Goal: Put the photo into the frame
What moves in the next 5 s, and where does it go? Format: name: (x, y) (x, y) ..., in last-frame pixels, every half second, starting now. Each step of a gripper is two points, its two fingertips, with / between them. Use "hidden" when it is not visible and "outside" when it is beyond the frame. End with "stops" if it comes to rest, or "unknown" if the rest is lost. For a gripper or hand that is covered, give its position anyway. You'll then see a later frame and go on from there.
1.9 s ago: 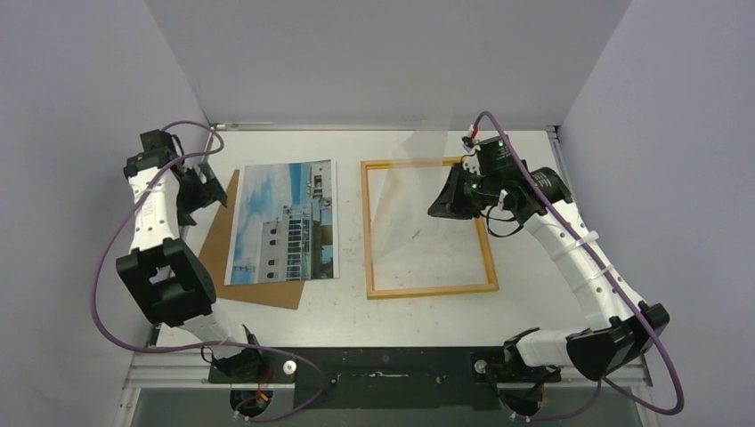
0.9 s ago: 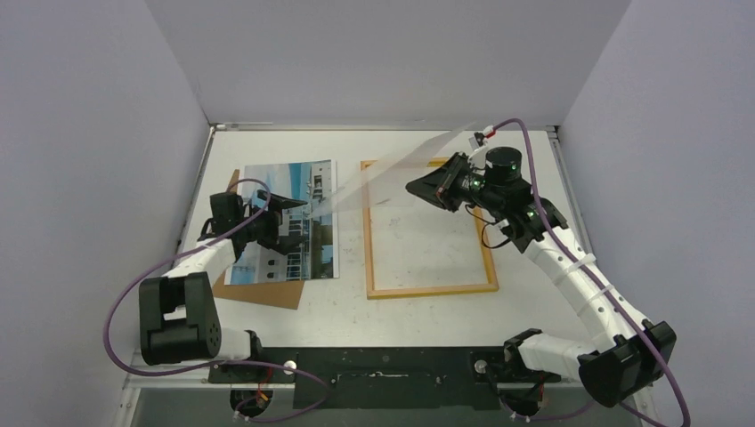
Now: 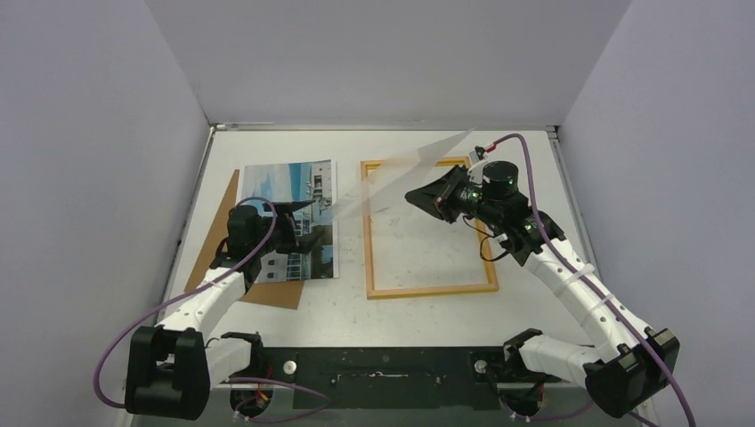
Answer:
clear plastic sheet: (390, 182) (389, 197) (387, 213) (388, 218) (389, 217) (391, 213) (398, 202) (430, 188) (446, 191) (445, 193) (441, 197)
robot's left gripper: (323, 228)/(315, 203) (332, 219)/(328, 208) (327, 214)/(327, 214) (327, 216)/(327, 216) (328, 217)/(328, 217) (328, 216)/(328, 216) (329, 234)/(326, 209) (314, 249)/(332, 227) (348, 231)/(366, 224) (354, 228)/(373, 222) (361, 226)/(364, 225)
robot's right gripper: (406, 196)/(406, 196) (402, 200)/(402, 200) (408, 209)/(414, 221) (433, 225)/(441, 249) (423, 215)/(428, 234) (423, 212)/(423, 215) (430, 190)/(430, 190) (456, 162)/(456, 162) (471, 177)/(471, 177) (468, 181)/(468, 181) (464, 182)/(464, 182)

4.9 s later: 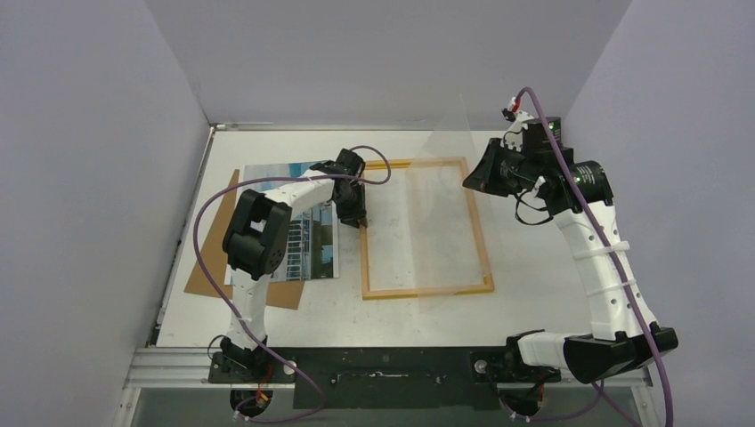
wooden picture frame: (420, 225) (406, 225) (404, 225) (402, 224) (402, 224) (399, 225) stops
clear plastic sheet: (444, 196) (425, 203) (409, 197) (394, 197) (396, 215) (396, 221) (391, 209) (387, 201) (387, 206) stops
robot's left gripper: (361, 226)/(365, 225) (348, 225)/(351, 224) (335, 220)/(349, 215) (317, 198)/(329, 189) (318, 211)/(330, 202) (321, 215)/(330, 208) (327, 205)/(333, 200) (333, 201)/(334, 201) stops
robot's right gripper: (465, 183)/(465, 183) (450, 186)/(450, 186) (442, 174)/(442, 174) (422, 171)/(422, 171) (437, 196)/(437, 196) (431, 205)/(431, 205) (431, 180)/(431, 180) (423, 179)/(423, 179) (423, 179)/(423, 179) (422, 187)/(422, 187) (421, 188)/(421, 188)

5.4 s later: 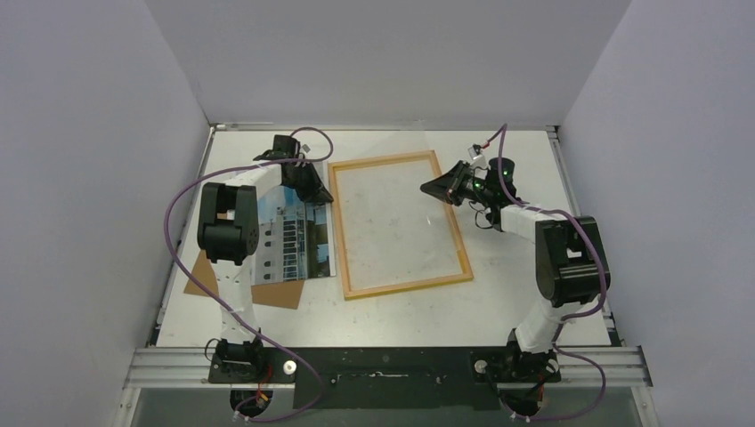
clear plastic sheet: (387, 211) (388, 213) (389, 216) (391, 219) (393, 222) stops
robot's right gripper: (420, 188)/(420, 188) (419, 187)/(419, 187) (418, 189)/(418, 189) (422, 200)/(422, 200) (422, 206)/(422, 206) (422, 210)/(422, 210) (415, 217)/(425, 221) (417, 208)/(435, 216) (425, 207)/(445, 215) (440, 200)/(462, 208) (445, 211)/(468, 218)

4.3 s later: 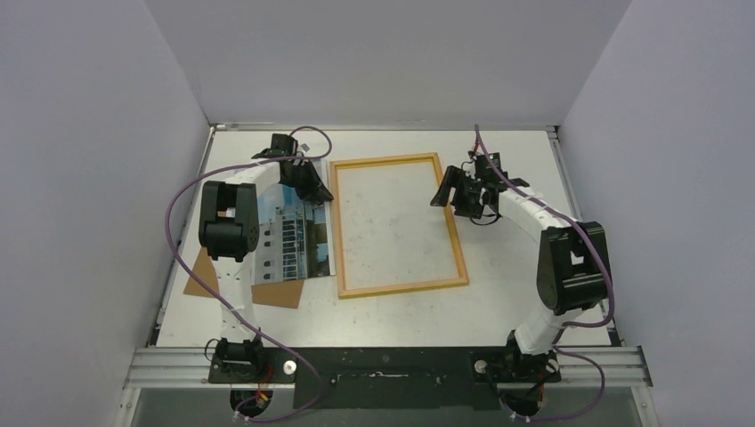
wooden picture frame: (393, 223) (394, 224) (396, 225) (398, 226) (394, 225) (394, 218) (393, 209) stops
clear plastic sheet: (393, 223) (394, 224) (396, 225) (398, 226) (394, 225) (394, 218) (393, 209) stops
robot's left gripper: (333, 198)/(333, 198) (333, 199)/(334, 198) (333, 202)/(335, 200) (335, 206)/(341, 202) (334, 205)/(341, 199) (339, 193)/(343, 188) (345, 181)/(348, 178) (338, 192)/(345, 186) (324, 205)/(339, 199) (326, 207)/(342, 201) (323, 200)/(334, 194)
robot's right gripper: (433, 203)/(453, 211) (445, 207)/(468, 215) (441, 222)/(464, 230) (437, 227)/(458, 236) (433, 222)/(452, 233) (436, 224)/(454, 234) (433, 222)/(451, 232) (431, 222)/(447, 230) (443, 235)/(454, 239) (446, 237)/(450, 238) (437, 209)/(458, 212)

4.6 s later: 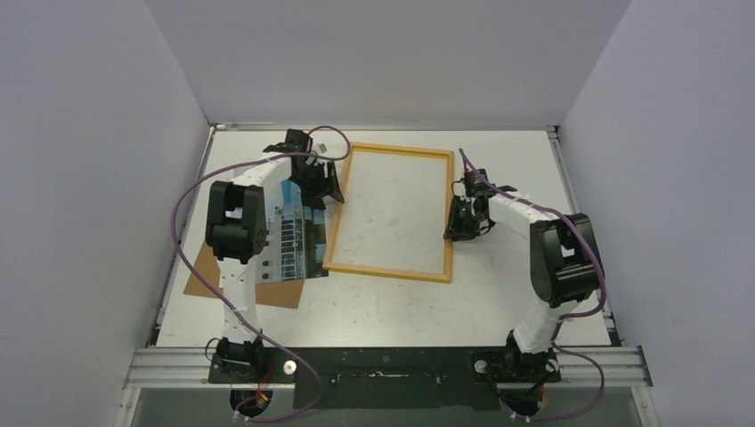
robot's left gripper: (328, 206)/(343, 201) (306, 192)/(317, 184) (263, 221)/(273, 208) (270, 234)/(278, 220) stops
robot's right gripper: (446, 237)/(451, 238) (414, 199)/(436, 200) (337, 211)/(358, 209) (329, 217)/(347, 213) (330, 219)/(346, 216) (339, 225)/(345, 224) (335, 225)/(349, 221) (336, 217)/(348, 214) (339, 218)/(350, 216) stops

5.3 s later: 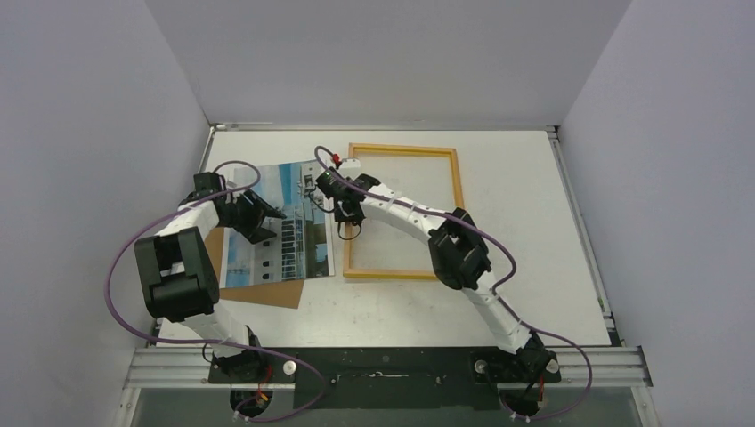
wooden picture frame: (405, 209) (402, 203) (401, 202) (400, 200) (400, 197) (399, 193) (398, 190) (397, 187) (395, 183) (393, 180) (392, 173)
clear plastic sheet: (405, 209) (402, 203) (401, 202) (400, 200) (400, 197) (399, 193) (398, 190) (397, 187) (395, 183) (393, 180) (392, 173)
robot's left gripper: (278, 232)/(285, 218) (309, 225)/(317, 212) (328, 232)/(338, 223) (342, 222)/(346, 216) (344, 210)/(346, 208) (344, 195)/(346, 193) (345, 190)/(346, 187) (340, 184)/(342, 181) (338, 181)/(340, 178) (335, 181)/(336, 178) (332, 179)/(333, 175)
robot's right gripper: (344, 216)/(349, 216) (340, 200)/(344, 200) (338, 202)/(342, 203) (337, 197)/(341, 198) (339, 187)/(346, 191) (371, 162)/(387, 174) (425, 198)/(444, 211) (449, 205)/(468, 225) (439, 202)/(445, 226) (444, 186)/(438, 200) (442, 178)/(439, 186)

